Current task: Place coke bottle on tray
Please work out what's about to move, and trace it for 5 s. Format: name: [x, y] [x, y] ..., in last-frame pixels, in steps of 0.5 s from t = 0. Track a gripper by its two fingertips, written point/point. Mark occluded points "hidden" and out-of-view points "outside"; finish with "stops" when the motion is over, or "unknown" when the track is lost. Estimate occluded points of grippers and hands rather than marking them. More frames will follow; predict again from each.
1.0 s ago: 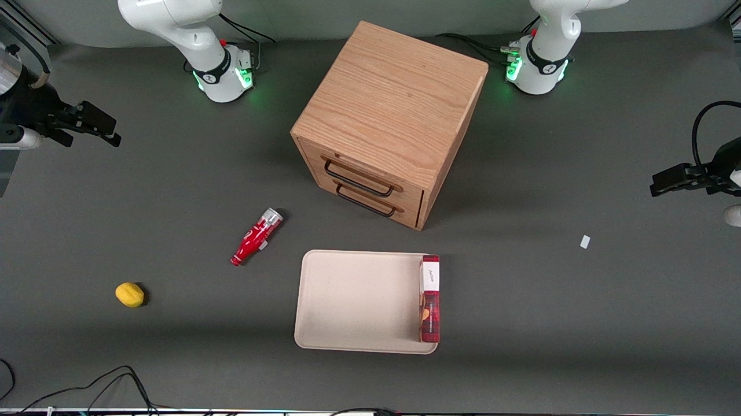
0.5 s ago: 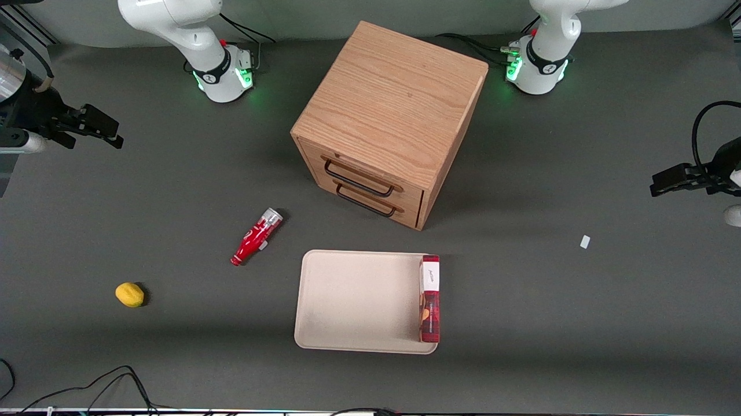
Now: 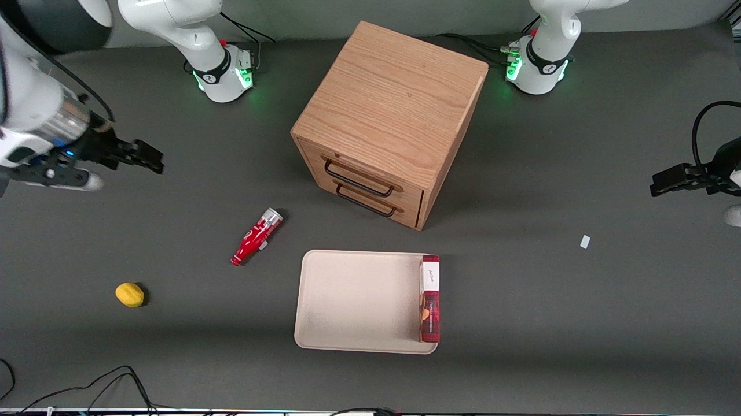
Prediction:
red coke bottle: [257, 236] [257, 236] [257, 236] [257, 236] [257, 236] [258, 237] [257, 238] [235, 234] [200, 240] [246, 273] [276, 289]
gripper: [120, 166]/[161, 170] [179, 198]/[213, 208] [227, 206]/[254, 221] [242, 220]/[267, 235] [249, 227]/[272, 241] [254, 230]/[270, 240] [254, 231]/[268, 240] [235, 226]/[251, 234] [195, 232]/[217, 237] [229, 260]/[254, 258] [280, 300]/[301, 295]

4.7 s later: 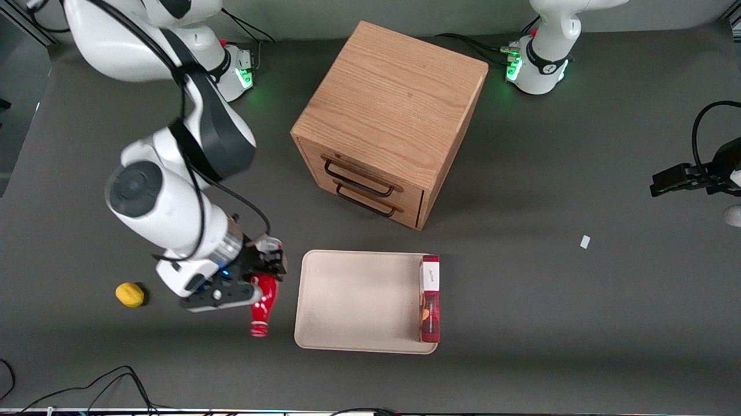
red coke bottle: [265, 285] [283, 291] [302, 297] [314, 300] [319, 300] stops
gripper: [256, 280]/[280, 277] [289, 299]/[308, 294] [301, 297]/[319, 294] [307, 297]/[325, 295] [306, 296]/[326, 295] [302, 299]/[332, 297] [302, 300]/[333, 298] [281, 310]/[316, 307] [215, 273]/[254, 272] [131, 205]/[170, 206] [100, 155]/[140, 155]

